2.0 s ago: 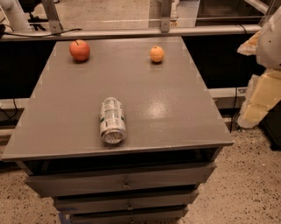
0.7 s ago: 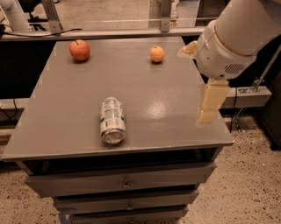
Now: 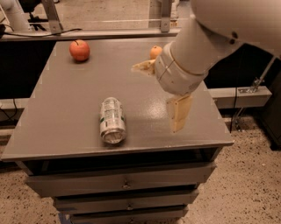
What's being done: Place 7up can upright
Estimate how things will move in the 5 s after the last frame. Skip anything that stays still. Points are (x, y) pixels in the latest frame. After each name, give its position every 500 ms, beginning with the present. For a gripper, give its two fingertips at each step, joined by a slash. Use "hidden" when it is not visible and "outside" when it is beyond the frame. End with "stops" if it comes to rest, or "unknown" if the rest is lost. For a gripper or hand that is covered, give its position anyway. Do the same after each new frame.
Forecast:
silver and green 7up can: (113, 120) (113, 120) (113, 120) (113, 120) (113, 120) (113, 120) (113, 120) (106, 121) (99, 116) (88, 108) (68, 98)
robot gripper with yellow fingers: (131, 69)/(174, 132) (129, 69)/(176, 131) (114, 75)/(172, 127) (95, 85)/(159, 119) (83, 95)/(149, 115) (81, 105)/(148, 116) (88, 125)/(136, 123) (85, 127)/(125, 124) (84, 122)/(116, 119) (73, 114)/(106, 111) (52, 106)/(88, 102)

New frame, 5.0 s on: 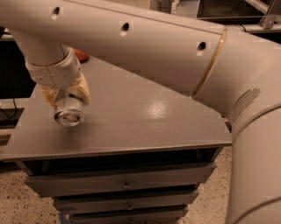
silver and green 7up can: (68, 98) (69, 94) (79, 85) (84, 79) (88, 74) (93, 79) (99, 105) (101, 90) (121, 74) (131, 69) (115, 72)
robot gripper with yellow fingers: (52, 106)/(88, 102) (53, 102)/(88, 99) (62, 93)/(97, 87) (67, 86)/(101, 79) (71, 79)/(105, 71) (76, 83)/(107, 74) (81, 108)/(104, 97) (84, 88)/(98, 79) (105, 70)/(118, 65) (116, 66)/(129, 60) (100, 74)/(115, 61)

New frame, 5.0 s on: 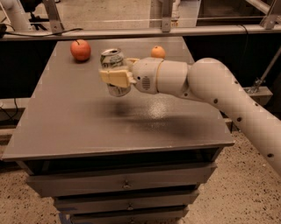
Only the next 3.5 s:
silver and green 7up can: (115, 72) (112, 78) (114, 83) (117, 85) (120, 87) stops
robot gripper with yellow fingers: (100, 74)/(115, 61) (98, 84)/(112, 65) (101, 90)/(114, 70) (103, 91)/(118, 72) (106, 93)/(122, 75) (107, 98)/(130, 72) (110, 110)/(144, 66) (116, 108)/(153, 58)

